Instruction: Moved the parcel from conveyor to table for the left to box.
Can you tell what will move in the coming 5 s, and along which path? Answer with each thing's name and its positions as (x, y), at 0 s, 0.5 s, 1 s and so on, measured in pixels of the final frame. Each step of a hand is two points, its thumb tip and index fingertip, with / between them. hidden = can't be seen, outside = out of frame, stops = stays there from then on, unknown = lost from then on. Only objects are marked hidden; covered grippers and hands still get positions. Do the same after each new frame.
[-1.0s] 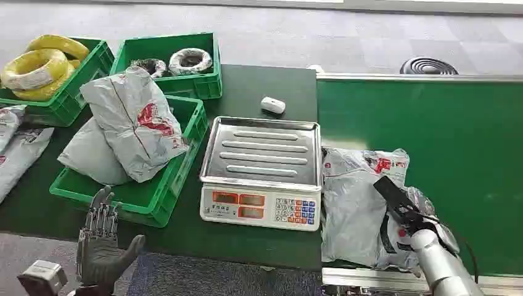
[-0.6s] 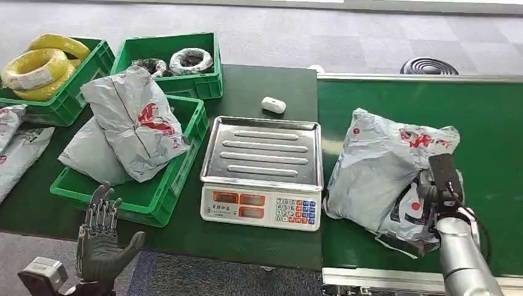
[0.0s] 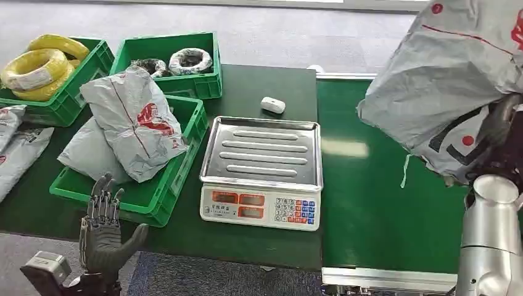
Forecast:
grey plastic parcel with red and black print: (456, 86) (317, 121) (288, 153) (288, 154) (288, 154) (289, 154) (294, 150) (290, 150) (242, 96) (137, 86) (104, 113)
left robot hand: (145, 226)/(109, 175) (150, 219)/(119, 163) (156, 216)/(126, 160) (171, 214)/(141, 156) (232, 184)/(209, 123) (261, 166)/(259, 126) (285, 169)/(266, 155) (266, 164)/(249, 147) (212, 110)/(196, 89) (135, 100)/(117, 83) (108, 144)/(91, 130)
right robot hand: (482, 127)/(497, 100) (344, 109)/(355, 88) (315, 138)/(324, 106) (324, 133)/(342, 86) (358, 177)/(406, 132) (368, 210)/(430, 165) (362, 209)/(427, 162) (362, 207)/(426, 160) (372, 216)/(438, 173) (385, 227)/(454, 186) (385, 226)/(452, 186)

